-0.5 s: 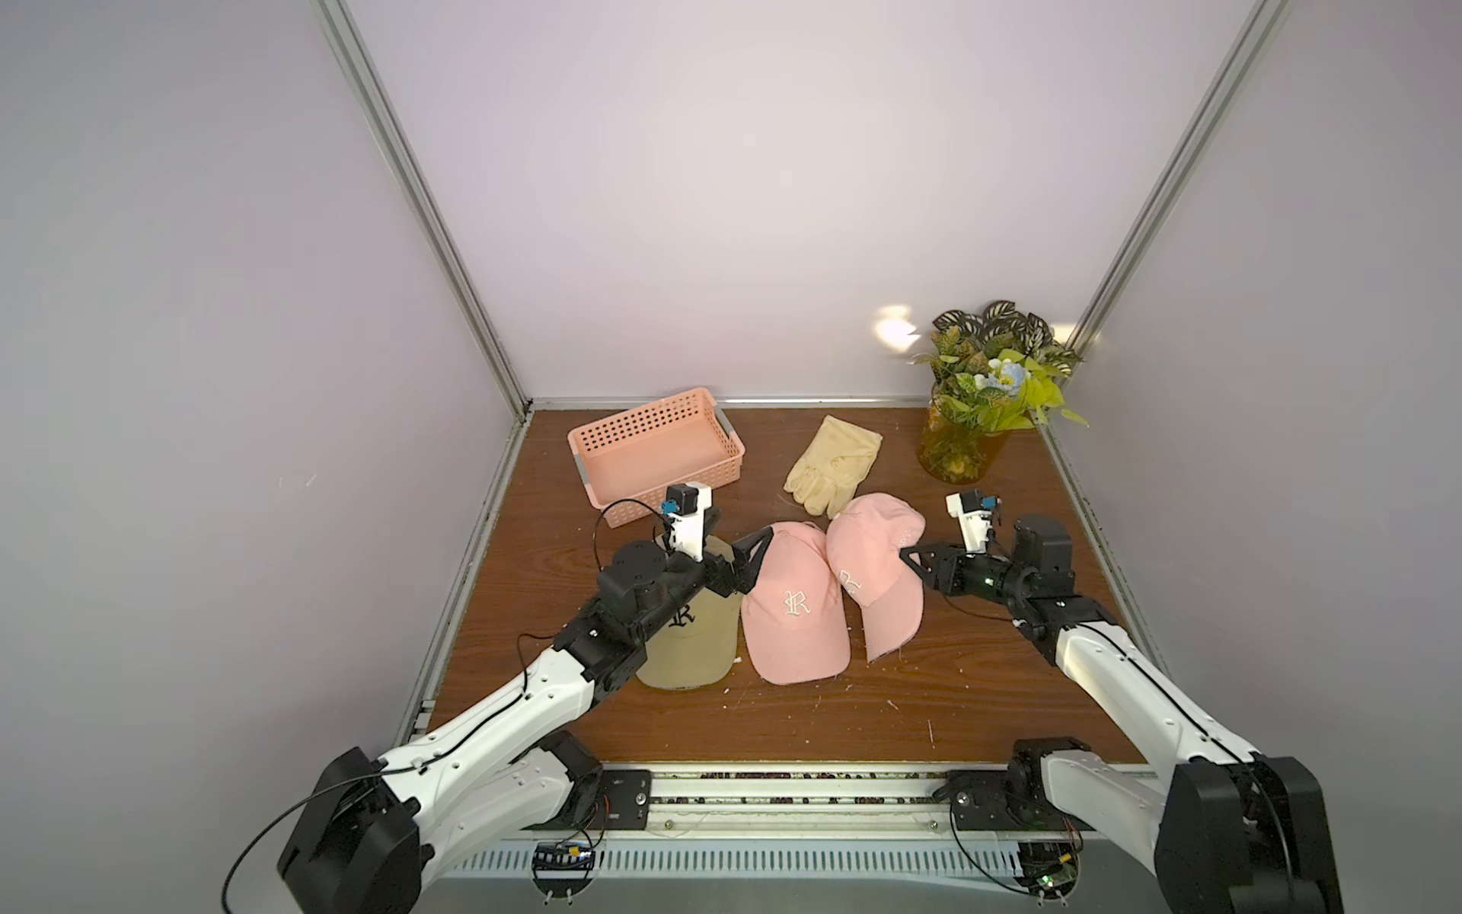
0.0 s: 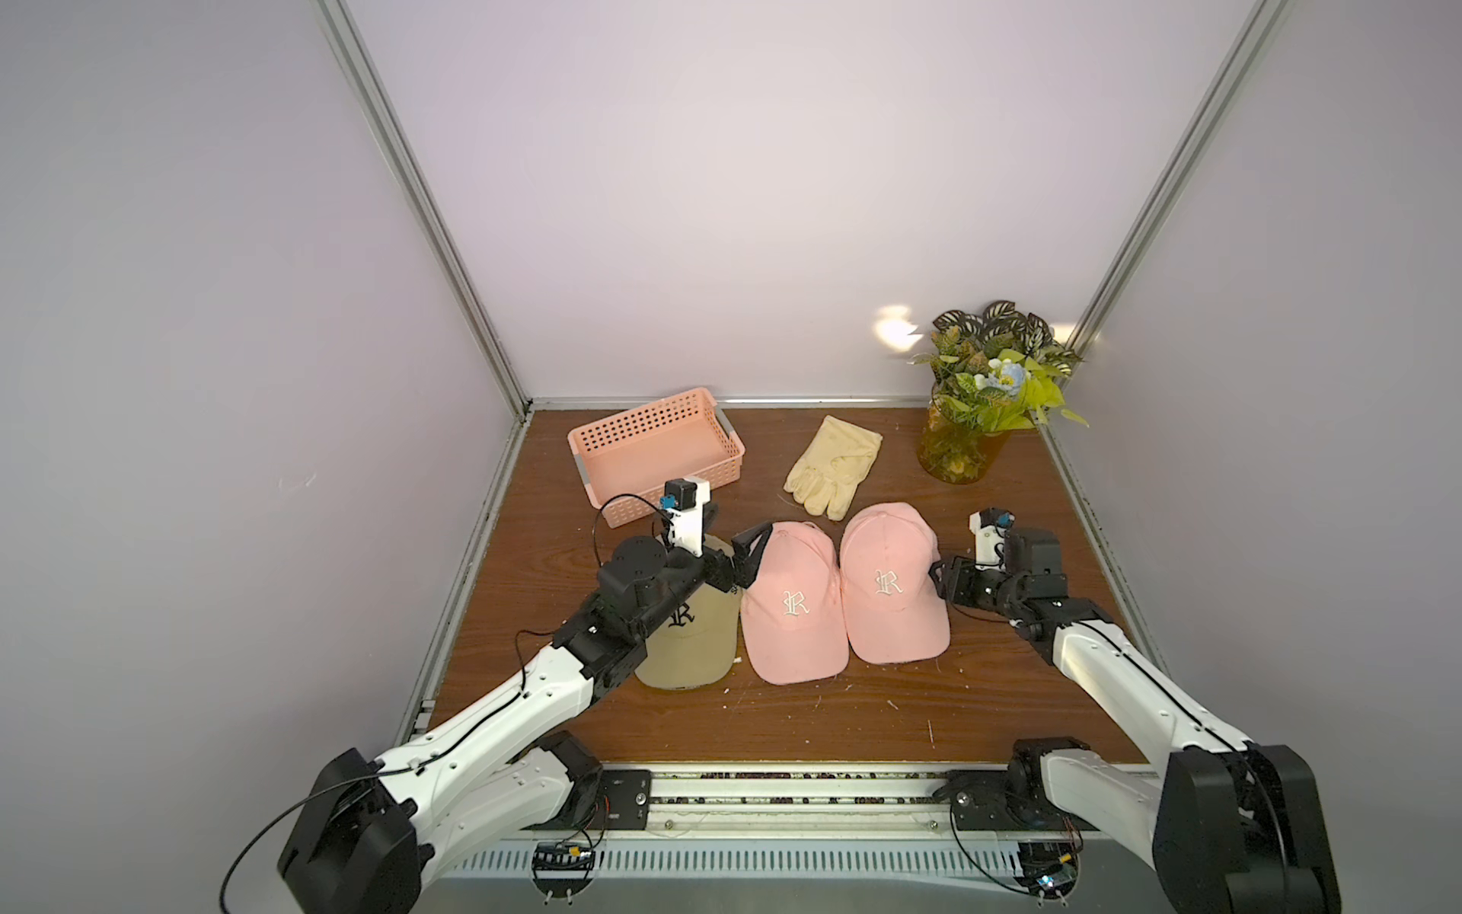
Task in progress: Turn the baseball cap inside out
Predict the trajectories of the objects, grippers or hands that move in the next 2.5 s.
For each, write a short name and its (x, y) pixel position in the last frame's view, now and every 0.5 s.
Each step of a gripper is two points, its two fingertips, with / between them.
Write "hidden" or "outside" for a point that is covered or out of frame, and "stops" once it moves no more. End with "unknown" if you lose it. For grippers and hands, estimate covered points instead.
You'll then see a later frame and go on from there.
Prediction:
robot's left gripper: (720, 506)/(769, 525) (619, 509)/(680, 501) (531, 549)/(591, 526) (557, 540)/(616, 530) stops
robot's right gripper: (928, 567)/(955, 573) (960, 543)/(1005, 553) (1007, 542)/(1056, 562) (1001, 536)/(1051, 552) (981, 537)/(1034, 548) (973, 531)/(1033, 543)

